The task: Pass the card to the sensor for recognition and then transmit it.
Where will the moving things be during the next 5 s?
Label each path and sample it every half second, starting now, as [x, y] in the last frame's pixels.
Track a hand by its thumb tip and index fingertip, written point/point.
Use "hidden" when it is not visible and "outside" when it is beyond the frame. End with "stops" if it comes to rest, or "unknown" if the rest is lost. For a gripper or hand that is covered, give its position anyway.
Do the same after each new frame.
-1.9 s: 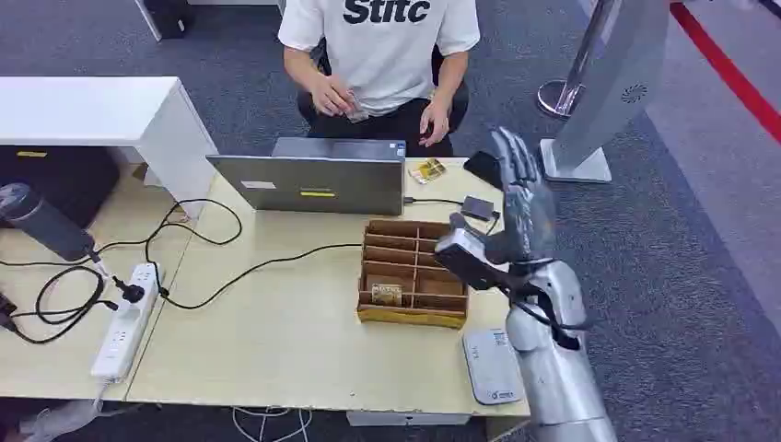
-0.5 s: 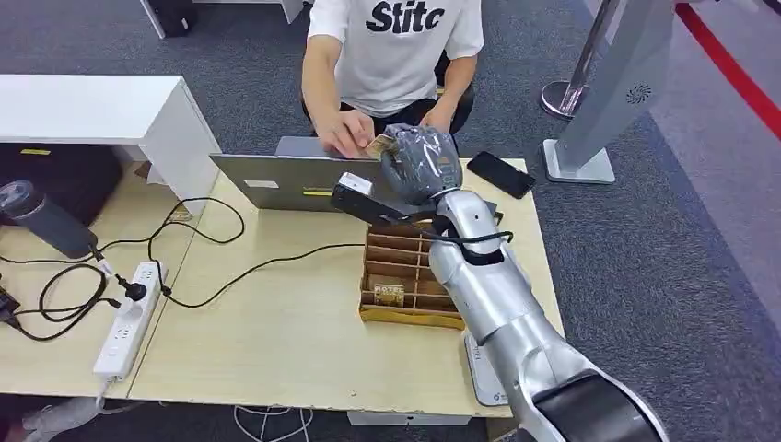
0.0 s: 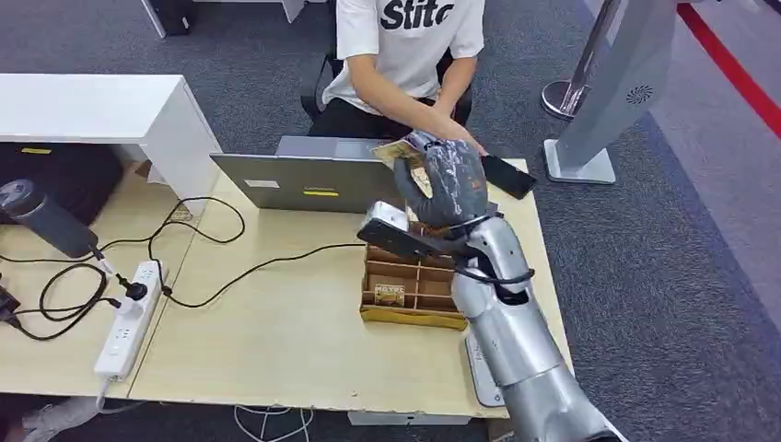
yellow printed card: [397, 153] [477, 255] [494, 308] [487, 327] [485, 310] [449, 270] [365, 198] [327, 161] [355, 137] [432, 101] [452, 89]
black smartphone: [504, 176] [503, 175] [493, 154] [416, 128] hidden hidden [343, 115] hidden hidden hidden hidden
grey robot hand: [399, 160]/[409, 139] [482, 260]/[491, 243] [494, 314]/[502, 297] [486, 336]/[491, 317] [486, 316]/[491, 299] [453, 275]/[456, 257] [367, 203]/[370, 180] [331, 167]/[330, 138] [321, 175]/[317, 121] [304, 212]/[298, 108] [318, 253]/[300, 154]
human hand on the left: [470, 153]/[484, 156] [449, 170]/[467, 183] [484, 137]/[480, 161] [405, 110]/[404, 137] [370, 124]/[364, 140] [348, 131]/[343, 140] [346, 125]/[349, 135] outside outside outside outside
human hand on the right: [428, 132]/[433, 145] [423, 138]/[432, 154] [443, 126]/[448, 142] [425, 115]/[436, 142] [393, 125]/[396, 142] [364, 126]/[369, 139] [342, 112]/[361, 134] [324, 124]/[329, 142] [348, 129]/[339, 139] [431, 98]/[434, 110] [451, 85]/[457, 98]

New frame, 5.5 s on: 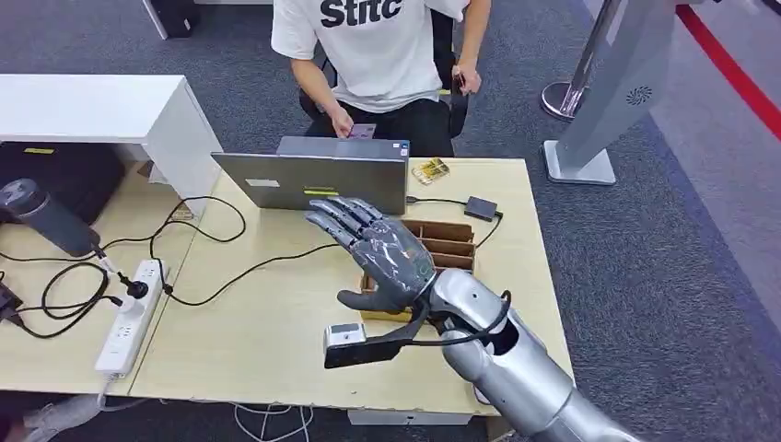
yellow printed card: [458, 83] [455, 84] [444, 88] hidden hidden hidden hidden hidden hidden hidden [449, 310]
grey robot hand: [339, 295]/[306, 215] [361, 305]/[336, 228] [388, 369]/[381, 289] [395, 376]/[401, 293] [402, 383]/[421, 296] [406, 378]/[425, 291] [427, 343]/[432, 268] [439, 337]/[437, 266] [447, 337]/[444, 269] [448, 337]/[444, 269] [448, 322]/[445, 304]
human hand on the right: [455, 76]/[463, 92] [451, 76]/[460, 94] [442, 81]/[443, 99] [453, 180]/[459, 198] [465, 279]/[475, 298] [449, 280]/[470, 300] [390, 298]/[396, 317] [402, 138]/[398, 141] [417, 57]/[419, 74] [443, 63]/[445, 83] [443, 66]/[445, 84]

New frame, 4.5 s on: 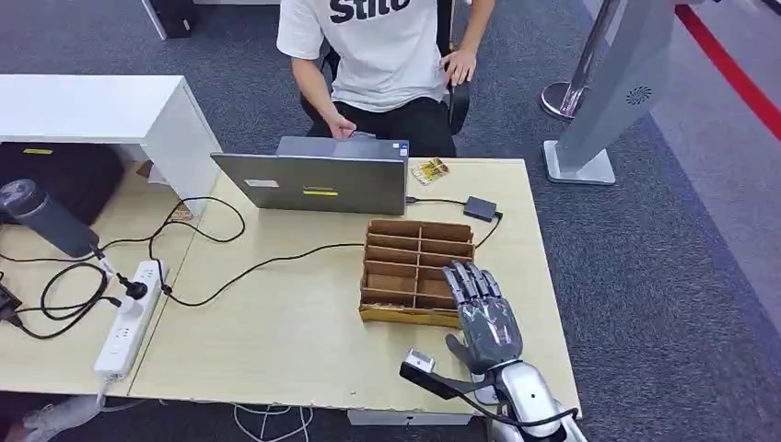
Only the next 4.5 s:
yellow printed card: hidden [449, 310] [457, 300] [456, 278] [432, 238] [394, 201] [356, 165] [342, 140] [376, 95] [426, 170]
grey robot hand: [448, 337]/[444, 269] [448, 322]/[445, 304] [455, 311]/[453, 290] [455, 286]/[454, 265] [435, 245]/[432, 225] [395, 209]/[391, 186] [356, 173]/[351, 147] [340, 149]/[337, 121] [330, 165]/[309, 87] [320, 269]/[314, 192]
human hand on the left: [355, 126]/[348, 138] [348, 117]/[339, 134] [349, 126]/[342, 138] [349, 131]/[343, 140] [347, 130]/[341, 140] [342, 129]/[336, 140] stops
human hand on the right: [443, 63]/[445, 83] [443, 66]/[445, 84] [442, 66]/[445, 84] [442, 66]/[445, 84] [426, 75]/[427, 93] [387, 99]/[381, 114] [348, 122]/[335, 134] [340, 127]/[333, 140] [365, 85]/[384, 104] [426, 155]/[437, 173]

